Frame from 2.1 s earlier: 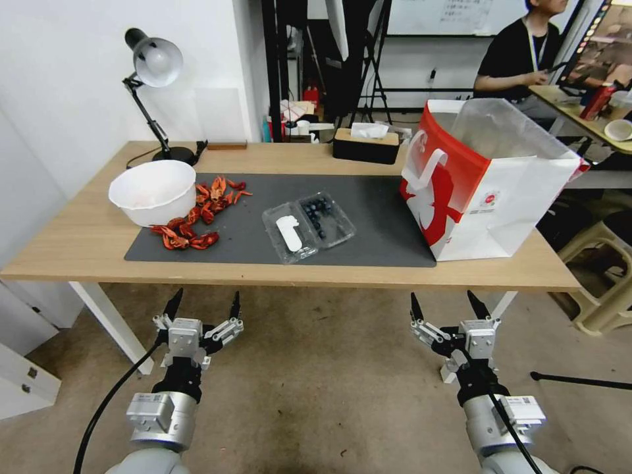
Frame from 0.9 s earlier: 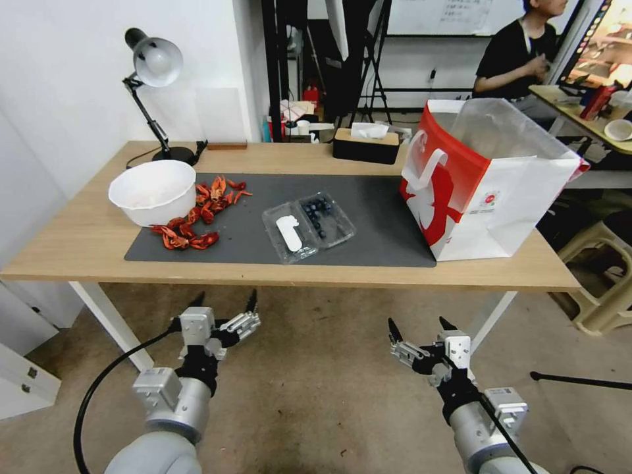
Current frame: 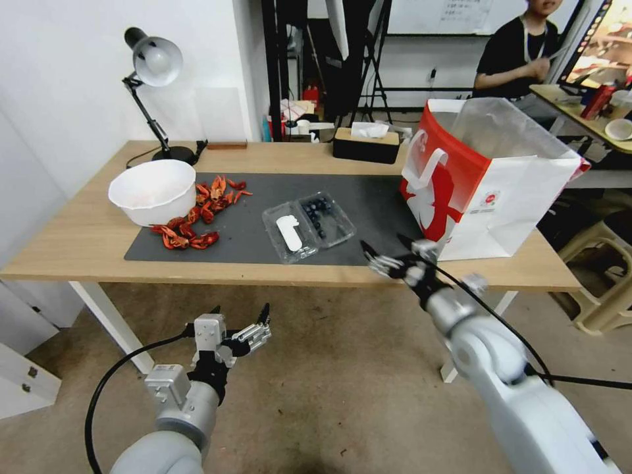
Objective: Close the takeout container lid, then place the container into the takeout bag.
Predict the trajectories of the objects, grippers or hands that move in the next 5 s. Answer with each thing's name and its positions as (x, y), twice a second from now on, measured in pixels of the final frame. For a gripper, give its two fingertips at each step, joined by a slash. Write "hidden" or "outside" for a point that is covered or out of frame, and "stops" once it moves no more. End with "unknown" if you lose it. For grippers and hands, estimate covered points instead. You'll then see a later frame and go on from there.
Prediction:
clear plastic blueberry container: (308, 227) (308, 227) (308, 227) (309, 228) (309, 229) (310, 230) (316, 229) (320, 228) (326, 226) stops
robot's right gripper: (399, 236)/(363, 243) (369, 212)/(335, 221) (367, 214)/(334, 226) (370, 215)/(338, 228) (375, 216)/(342, 229) (381, 217)/(347, 229) (388, 219)/(352, 229) (391, 223)/(355, 232) (391, 228)/(355, 237) (391, 223)/(354, 231) (405, 209)/(364, 213)

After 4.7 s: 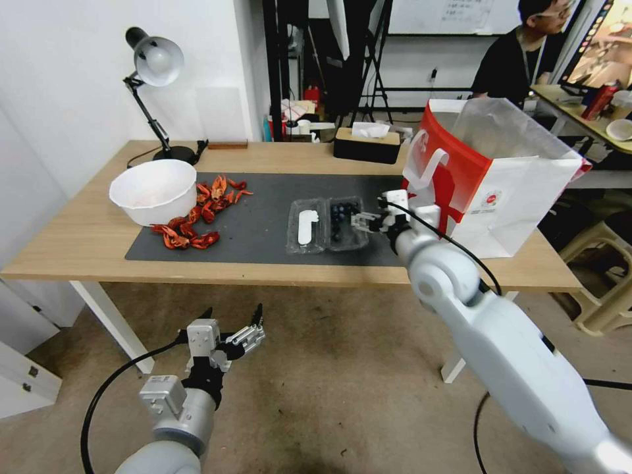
robot's left gripper: (214, 309)/(261, 306) (218, 306)/(264, 303) (230, 298)/(274, 293) (255, 274)/(283, 251) (304, 260)/(326, 232) (318, 256)/(343, 229) (317, 258)/(340, 231) (314, 257)/(337, 230) (314, 254)/(336, 226) (313, 246)/(333, 218) (313, 229)/(338, 207)
robot's right gripper: (391, 203)/(352, 208) (413, 223)/(372, 227) (430, 282)/(387, 287) (419, 296)/(377, 303) (417, 306)/(373, 312) (419, 310)/(375, 316) (420, 310)/(376, 316) (420, 312)/(376, 318) (420, 312)/(376, 318) (418, 315)/(374, 321) (419, 316)/(374, 323)

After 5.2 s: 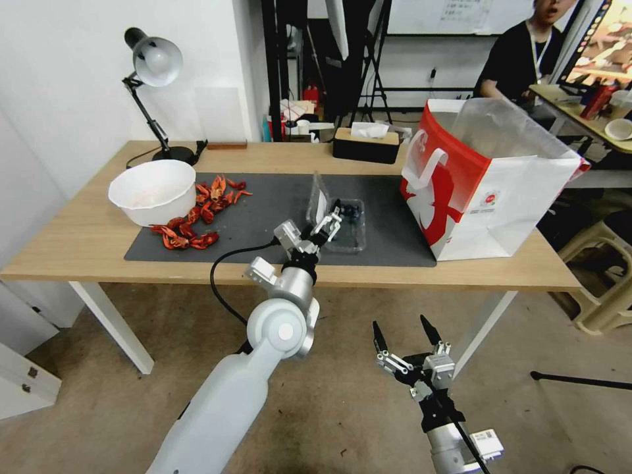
robot's left gripper: (315, 223)/(340, 201) (330, 214)/(349, 188) (353, 213)/(374, 186) (357, 224)/(372, 208) (355, 229)/(358, 227) (354, 230)/(354, 230) (351, 230)/(352, 230) (348, 231)/(348, 230) (345, 231)/(345, 231) (343, 230)/(343, 230) (341, 228)/(341, 228)
robot's right gripper: (420, 316)/(375, 323) (421, 318)/(376, 325) (422, 322)/(376, 329) (419, 321)/(374, 328) (420, 294)/(379, 298) (420, 234)/(404, 214) (393, 224)/(375, 200) (374, 221)/(349, 199) (367, 228)/(340, 208) (358, 229)/(340, 216) (349, 226)/(346, 223)

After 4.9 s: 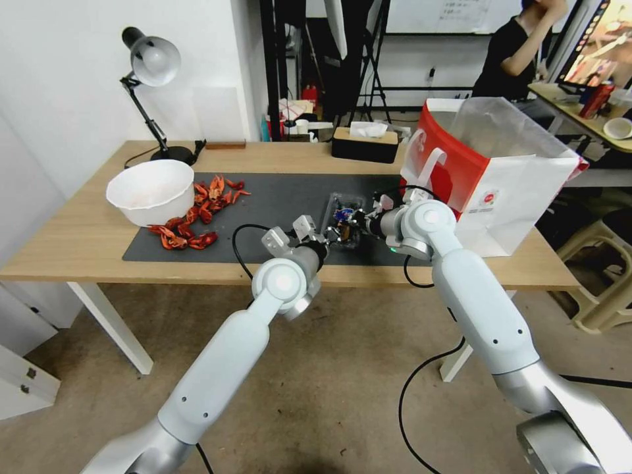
clear plastic blueberry container: (343, 220) (344, 220) (340, 222) (337, 223) (365, 171) (401, 106) (436, 62) (470, 97) hidden hidden hidden
robot's left gripper: (342, 229)/(342, 228) (308, 226)/(308, 226) (229, 250)/(251, 251) (200, 281)/(243, 283) (201, 288)/(244, 288) (201, 293)/(244, 292) stops
robot's right gripper: (350, 226)/(345, 223) (348, 224)/(348, 224) (341, 226)/(341, 226) (341, 226)/(340, 226) (341, 223)/(341, 223) (337, 154)/(337, 154) (453, 53)/(453, 53) (477, 112)/(477, 112) (480, 117)/(478, 115) (493, 128)/(471, 113) (482, 87)/(439, 75)

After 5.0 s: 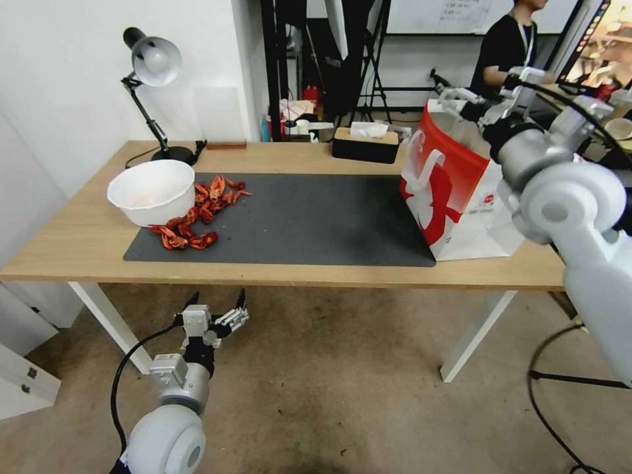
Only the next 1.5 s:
robot's right gripper: (482, 87)/(439, 75) (465, 142)/(418, 152) (479, 241)/(431, 247) (466, 290)/(419, 292)

